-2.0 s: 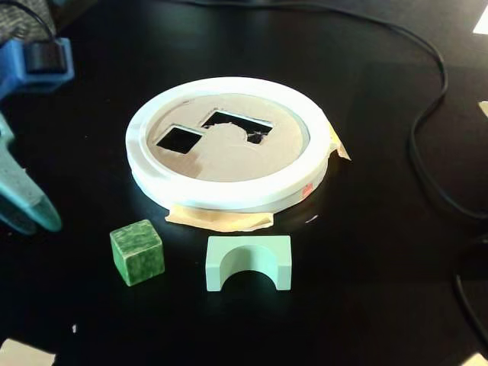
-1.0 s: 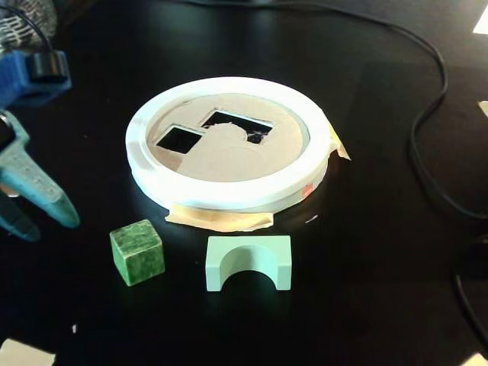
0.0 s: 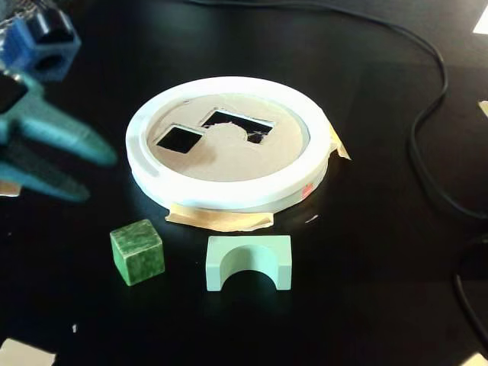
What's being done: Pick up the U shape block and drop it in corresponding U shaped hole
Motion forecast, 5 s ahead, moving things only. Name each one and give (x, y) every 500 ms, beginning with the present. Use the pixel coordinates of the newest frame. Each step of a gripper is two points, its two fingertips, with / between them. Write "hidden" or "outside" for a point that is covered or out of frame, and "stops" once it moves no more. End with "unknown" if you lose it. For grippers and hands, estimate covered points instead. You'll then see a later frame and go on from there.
light green U-shaped block: (249, 262) (249, 262) (249, 262) (249, 262) (249, 262) (249, 262) (249, 262) (246, 242) (247, 242) (220, 159) (205, 92)
gripper: (109, 217)/(86, 235) (133, 109)/(119, 141) (225, 153)/(201, 154) (206, 223)/(196, 197) (235, 236)/(224, 210) (235, 247)/(225, 218) (235, 247)/(225, 218) (234, 246)/(233, 245) (233, 249)/(233, 248) (198, 180)/(197, 179) (179, 97)/(179, 96)

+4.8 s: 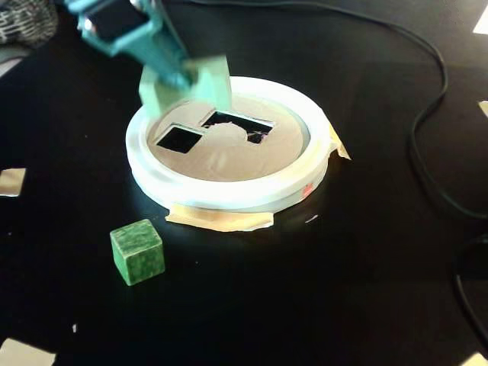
light green U-shaped block: (185, 85) (235, 101) (227, 79) (234, 100) (240, 112) (243, 115) (240, 111) (236, 105) (236, 120) stops
gripper: (174, 106)/(174, 105) (226, 113)/(226, 112) (217, 91)/(217, 90) (222, 107)/(222, 106) (225, 118)/(225, 117) (229, 123)/(229, 122) (224, 116)/(224, 115) (221, 113)/(221, 112) (222, 115)/(227, 91) (223, 115)/(224, 89) (228, 120)/(227, 94)

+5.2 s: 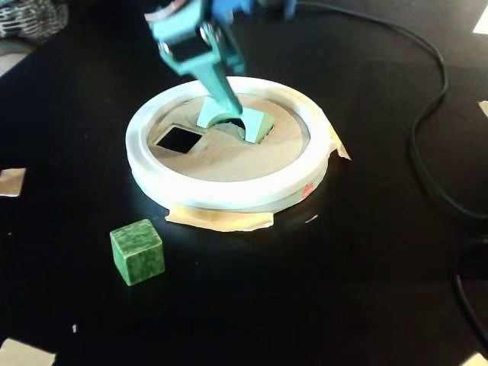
gripper: (232, 101)/(231, 74) (237, 33)/(233, 5) (224, 58)/(221, 18) (232, 56)/(226, 17) (224, 84)/(219, 47) (229, 85)/(224, 47) (227, 82)/(221, 45) (230, 90)/(221, 54) (214, 101)/(208, 66) (225, 50)/(215, 14) (190, 91)/(153, 63)

